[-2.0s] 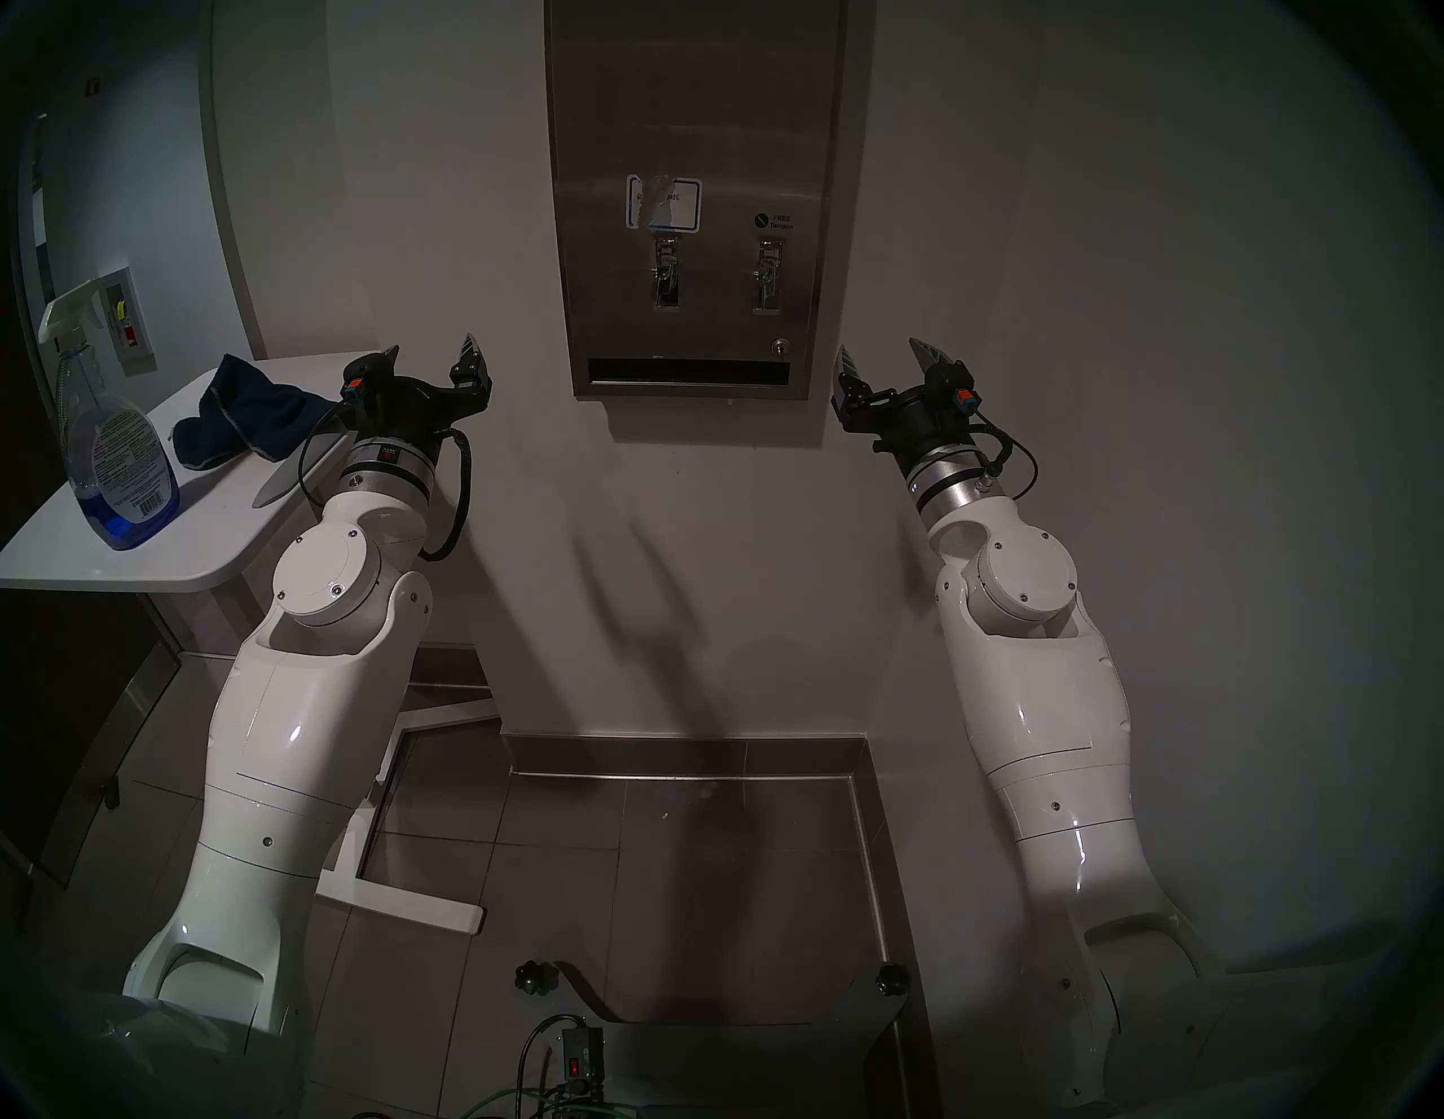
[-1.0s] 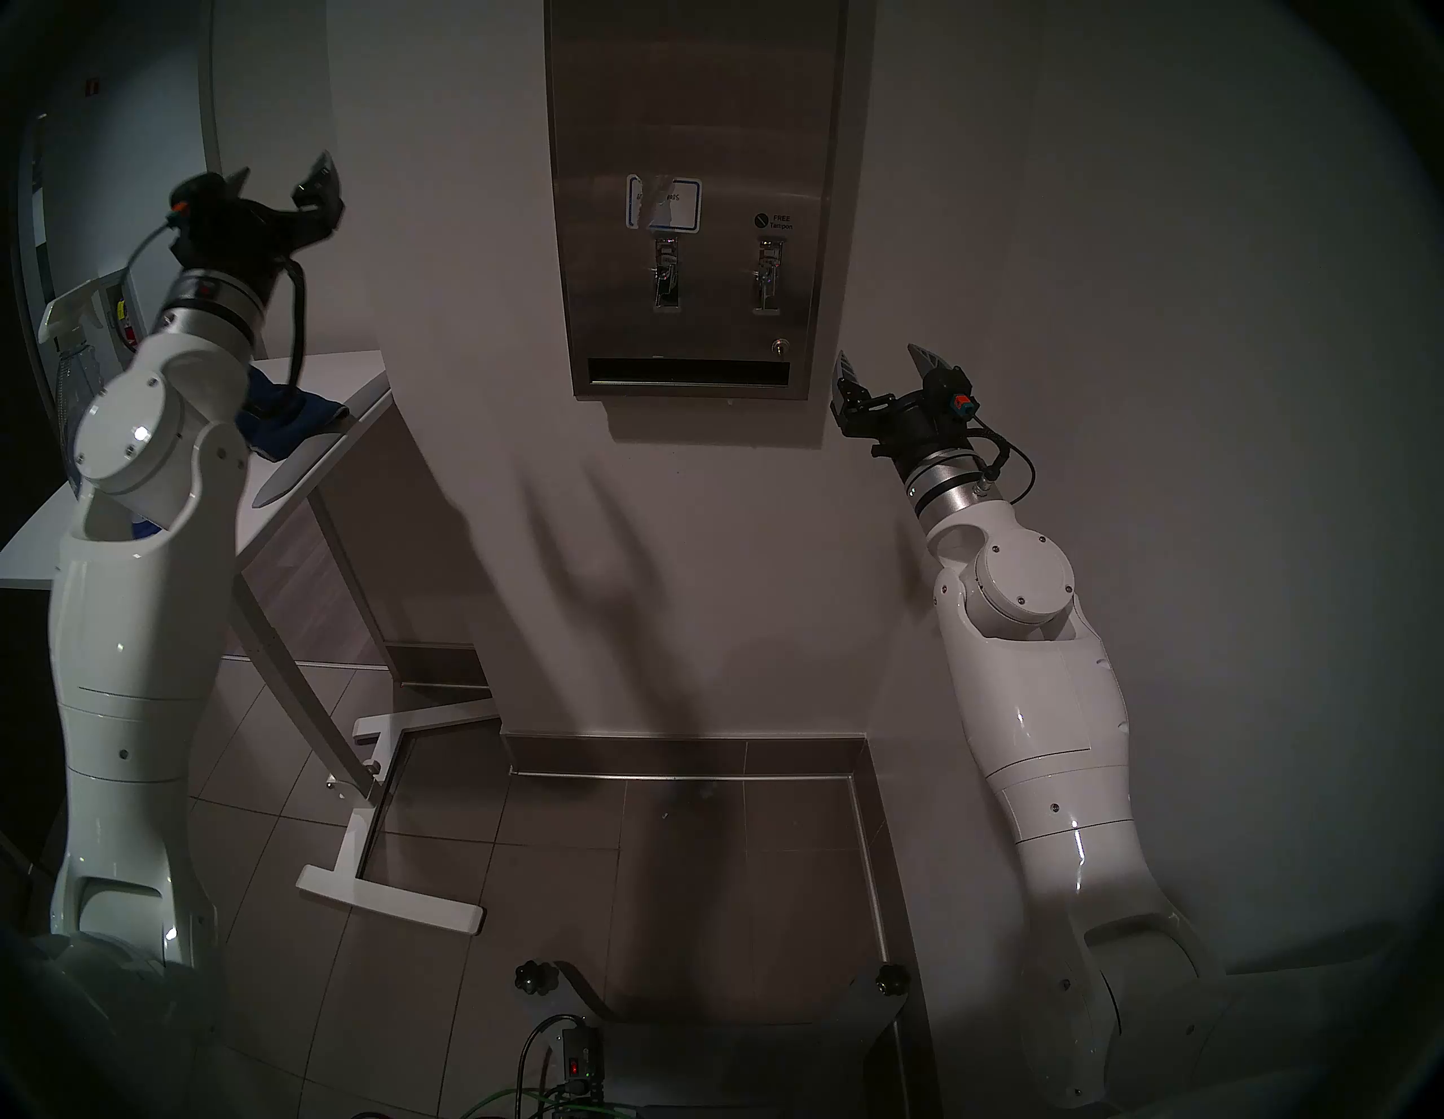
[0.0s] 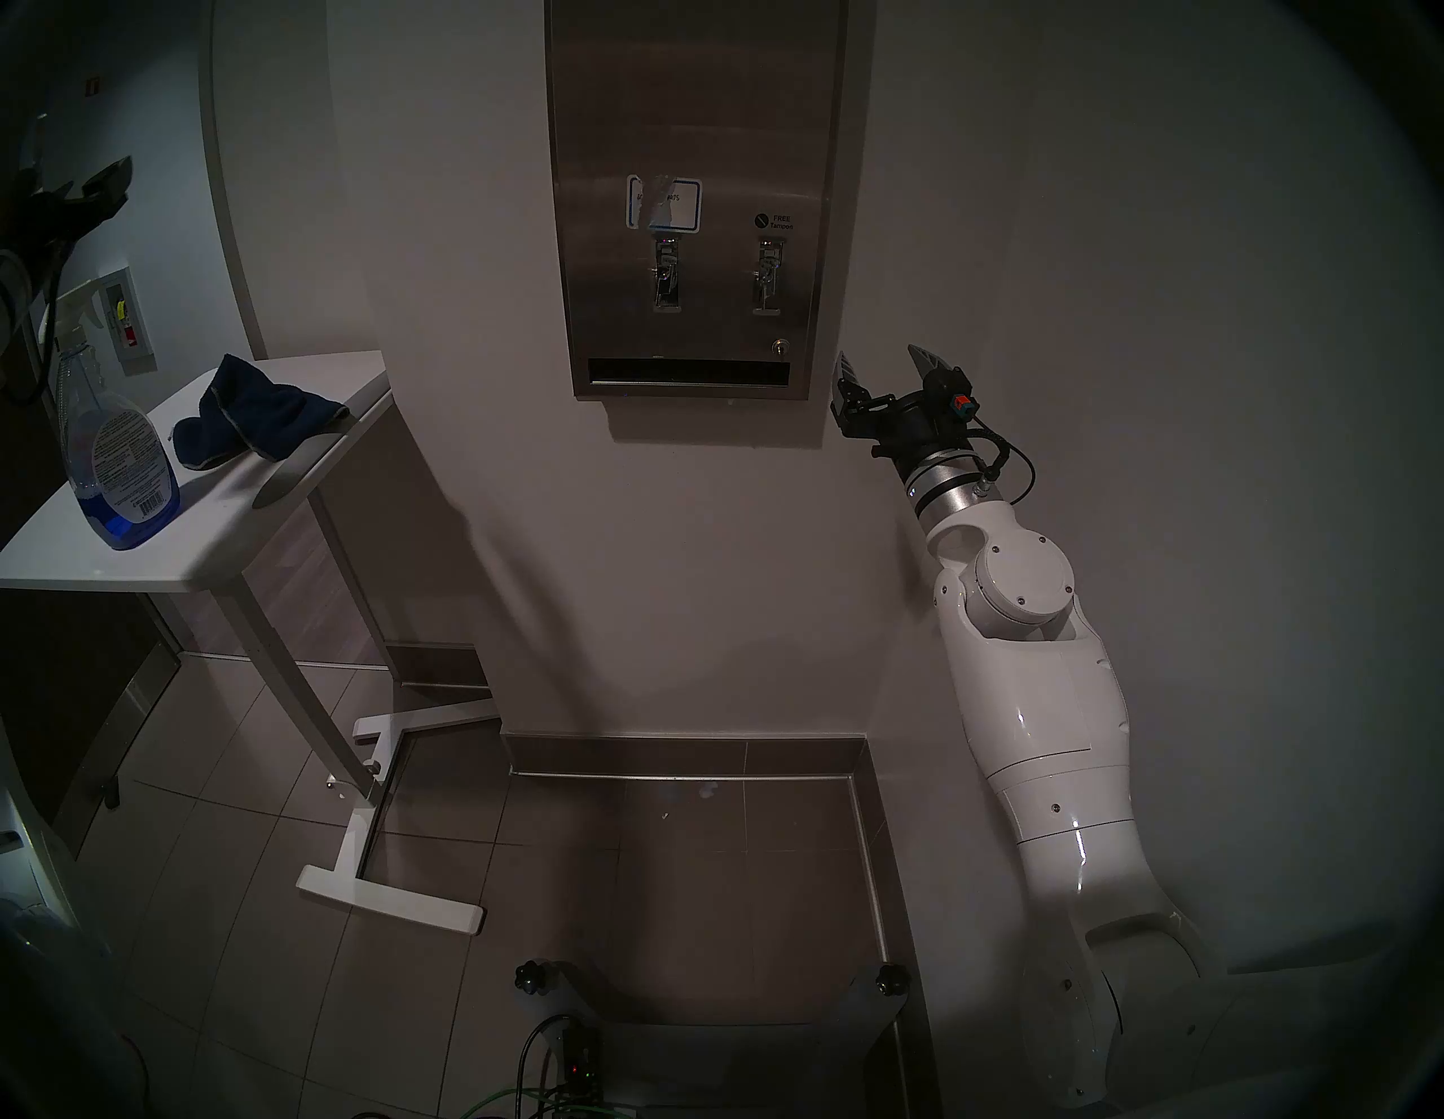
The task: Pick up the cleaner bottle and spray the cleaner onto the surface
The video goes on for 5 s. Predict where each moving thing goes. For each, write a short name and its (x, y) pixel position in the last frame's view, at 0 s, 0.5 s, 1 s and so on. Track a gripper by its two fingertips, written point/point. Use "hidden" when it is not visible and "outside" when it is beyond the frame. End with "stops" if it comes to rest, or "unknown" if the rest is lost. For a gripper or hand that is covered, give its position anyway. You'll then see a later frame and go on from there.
robot's left gripper: outside outside outside outside outside outside outside outside/(79, 451) outside/(88, 429) (85, 423)/(103, 411) outside/(102, 403)

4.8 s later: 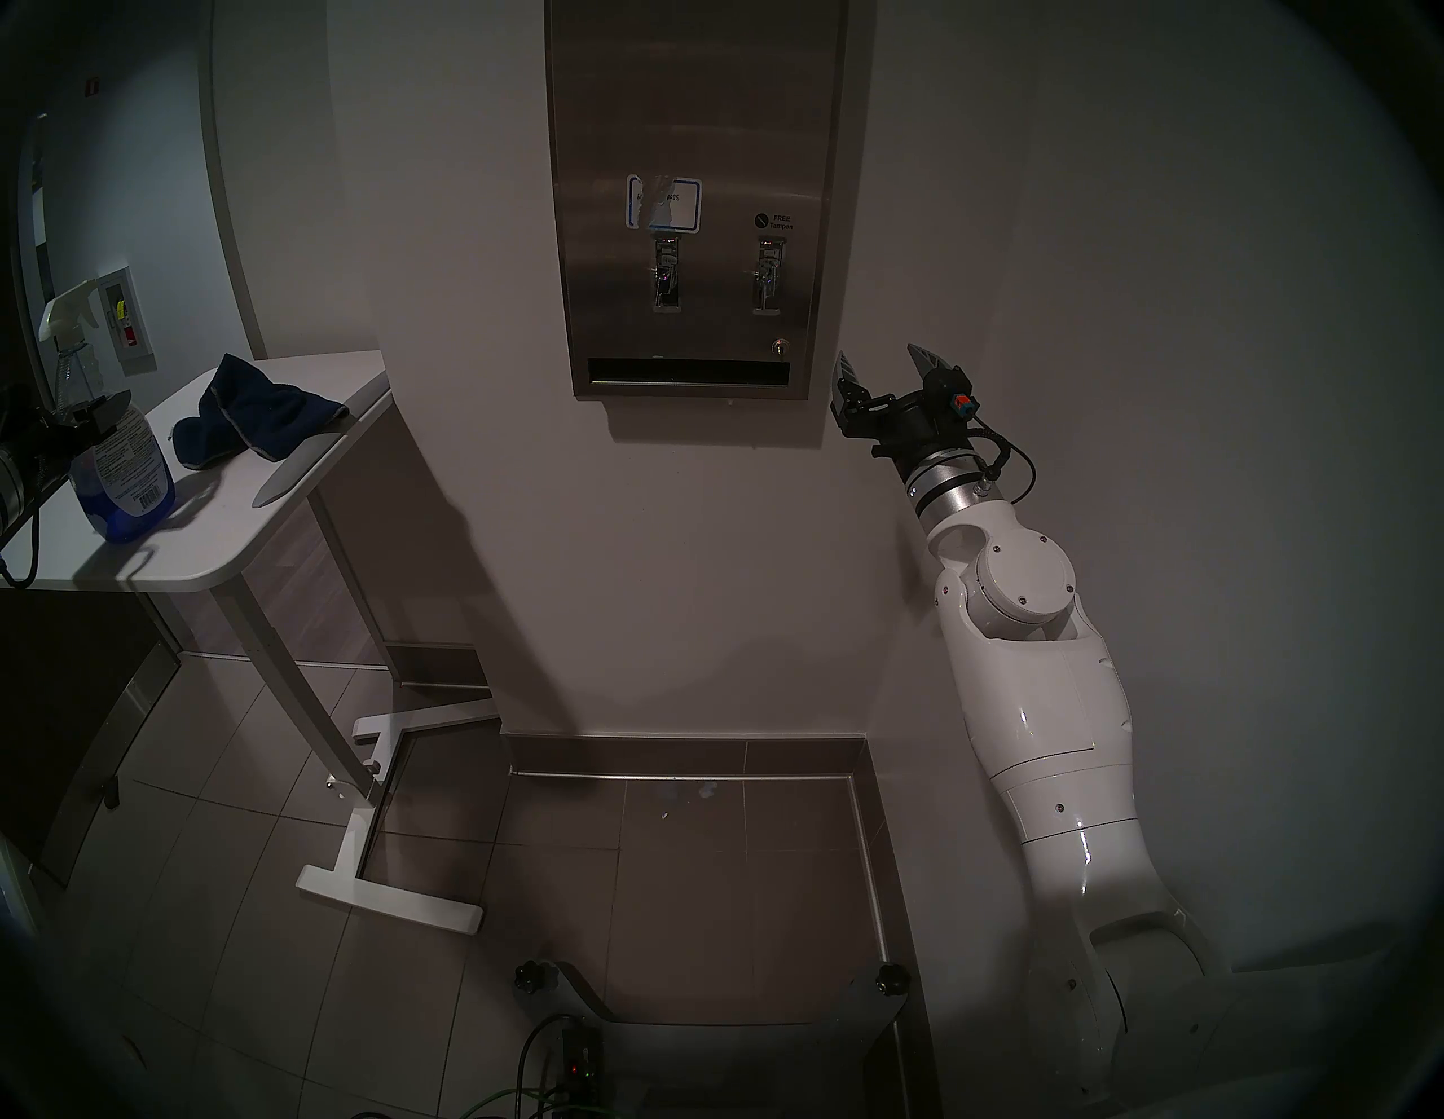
spray bottle with blue cleaner: (108, 438) (107, 435) (109, 430) (117, 407) (140, 341) (242, 278) (384, 258) (478, 254) (542, 249) (560, 242) (570, 234)
robot's left gripper: (85, 421)/(104, 407) outside/(101, 398) (91, 396)/(96, 388) (96, 384)/(104, 376) outside/(123, 304) (194, 226)/(213, 221) (343, 206)/(366, 204) (433, 208)/(458, 203) (495, 201)/(520, 195) (533, 194)/(560, 194) (536, 186)/(563, 189)

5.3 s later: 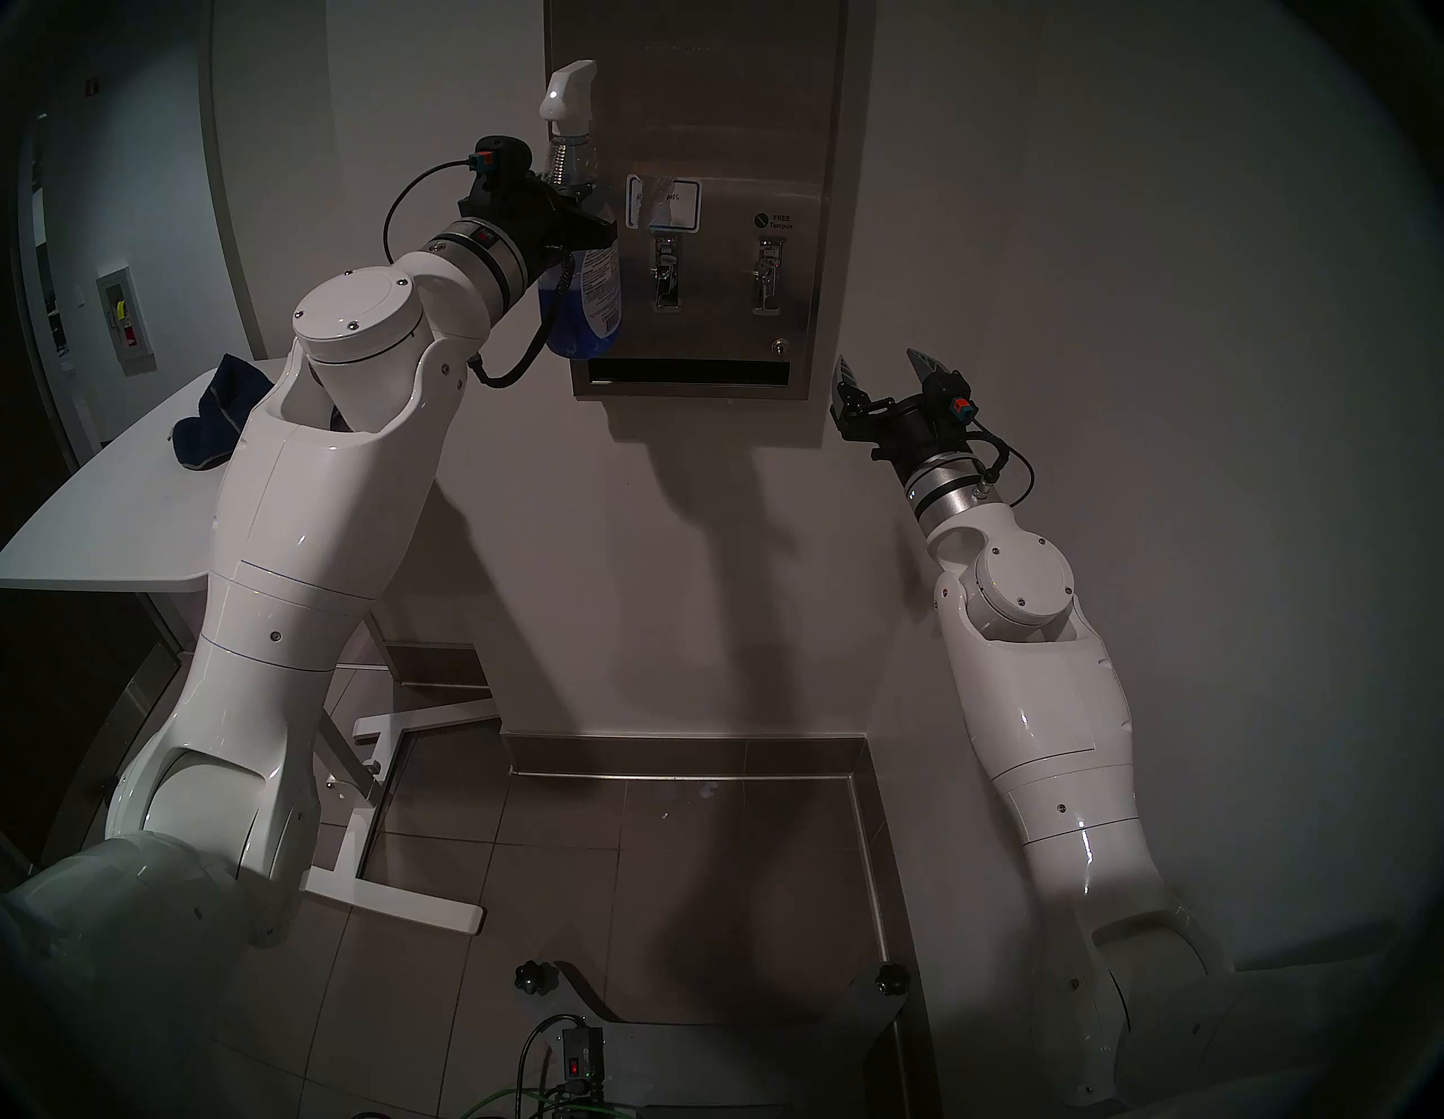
spray bottle with blue cleaner: (578, 230) (598, 218) (605, 203) (609, 199) (612, 198) (615, 202) stops
robot's left gripper: (551, 181)/(578, 185) (576, 168)/(603, 173) (581, 151)/(608, 156) (586, 147)/(612, 151) (590, 144)/(616, 149) (594, 147)/(619, 153) (595, 152)/(621, 157) stops
robot's right gripper: (922, 374)/(856, 381) (922, 374)/(856, 381) (922, 373)/(857, 380) (959, 276)/(886, 287) (896, 194)/(821, 212) (828, 144)/(754, 163) (784, 143)/(716, 159) (738, 164)/(677, 174) (698, 146)/(639, 151) (677, 131)/(619, 133) (663, 119)/(606, 118)

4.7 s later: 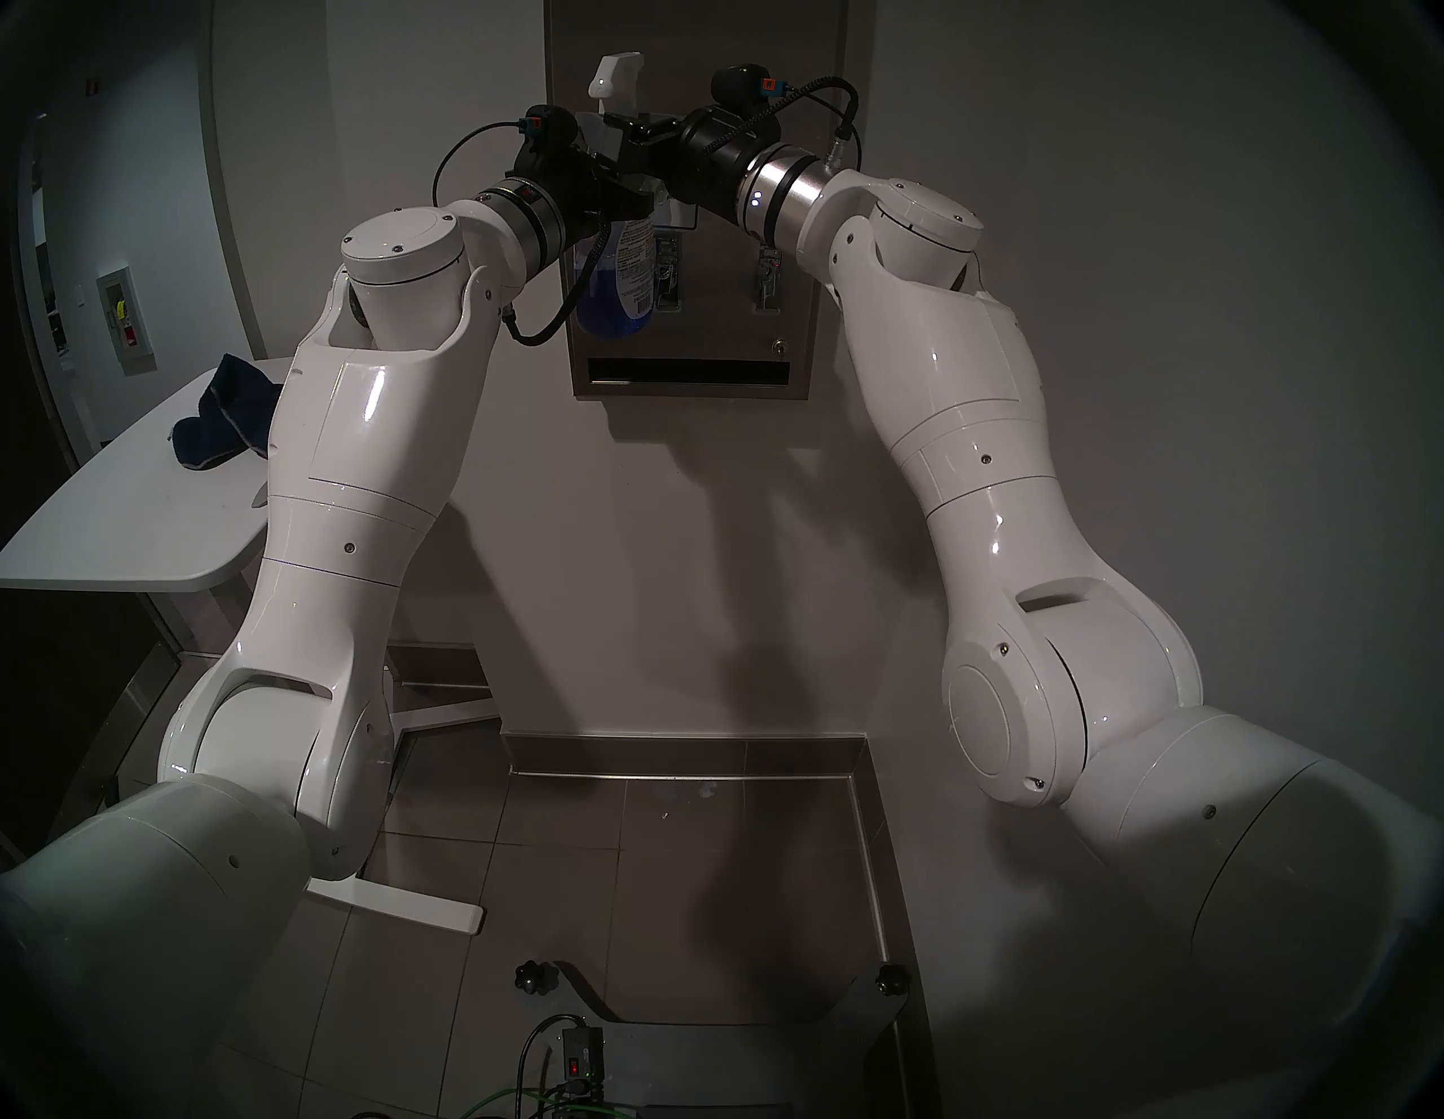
robot's right gripper: (671, 123)/(613, 123) (660, 114)/(603, 111) (657, 95)/(601, 90) (649, 97)/(594, 92) (657, 122)/(604, 121) (652, 105)/(599, 107) (624, 89)/(606, 89) (631, 82)/(605, 83) (634, 77)/(589, 81) (626, 65)/(586, 70) (659, 56)/(610, 66)

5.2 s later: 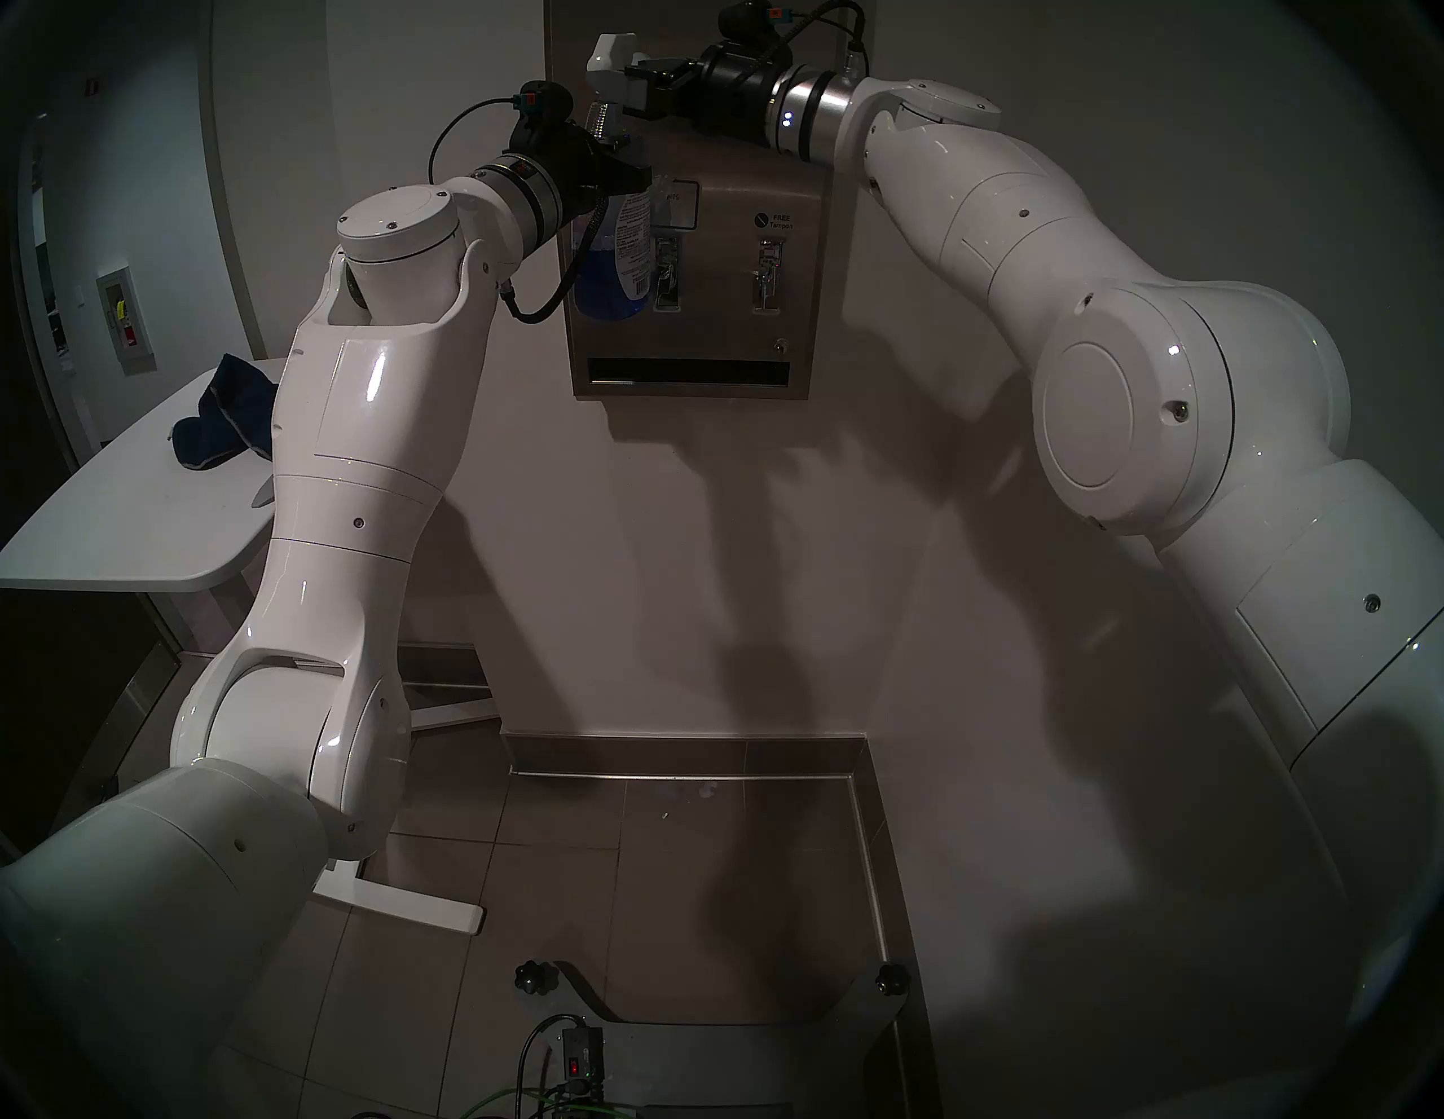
spray bottle with blue cleaner: (614, 194) (614, 192) (614, 192) (614, 192) (609, 187) (593, 172) (578, 156) (492, 117) (361, 147) (259, 259) (180, 356)
robot's left gripper: (593, 133)/(619, 137) (595, 130)/(620, 134) (594, 129)/(619, 133) (593, 129)/(619, 133) (593, 129)/(619, 133) (593, 129)/(619, 133) (567, 103)/(594, 106) (471, 50)/(499, 51) (338, 86)/(366, 84) (234, 184)/(261, 181) (146, 288)/(169, 280)
robot's right gripper: (676, 62)/(630, 73) (747, 46)/(706, 55) (864, 12)/(817, 10) (914, 60)/(866, 52) (915, 136)/(869, 124) (909, 211)/(866, 194) (895, 257)/(853, 237) (910, 266)/(867, 243) (896, 271)/(850, 248) (884, 277)/(836, 255) (882, 297)/(832, 276)

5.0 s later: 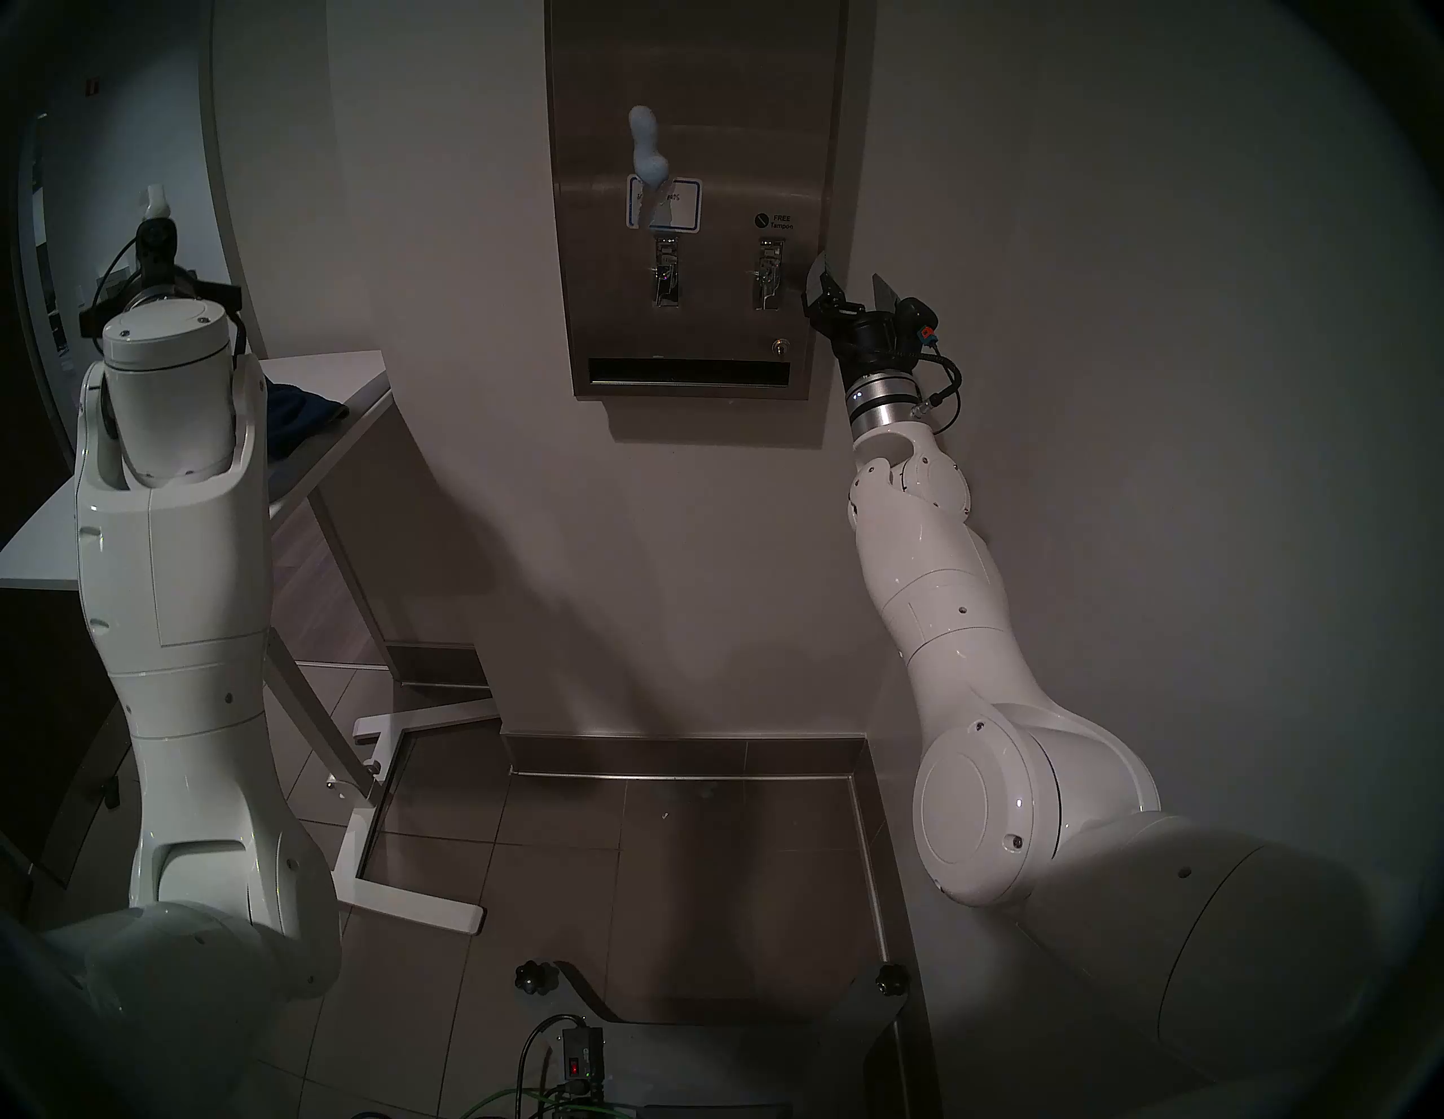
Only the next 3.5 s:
spray bottle with blue cleaner: (180, 356) (180, 406) (149, 422) (127, 428) (129, 424) (129, 424) hidden (129, 424)
robot's left gripper: (146, 288)/(169, 280) (147, 348)/(174, 341) (119, 378)/(142, 369) (109, 402)/(131, 393) (106, 383)/(167, 361) outside/(152, 288) outside outside/(268, 110)
robot's right gripper: (882, 297)/(832, 276) (872, 313)/(822, 292) (857, 336)/(806, 314) (841, 344)/(788, 324) (842, 346)/(788, 326) (843, 348)/(790, 328) (846, 352)/(792, 333) (861, 336)/(807, 316)

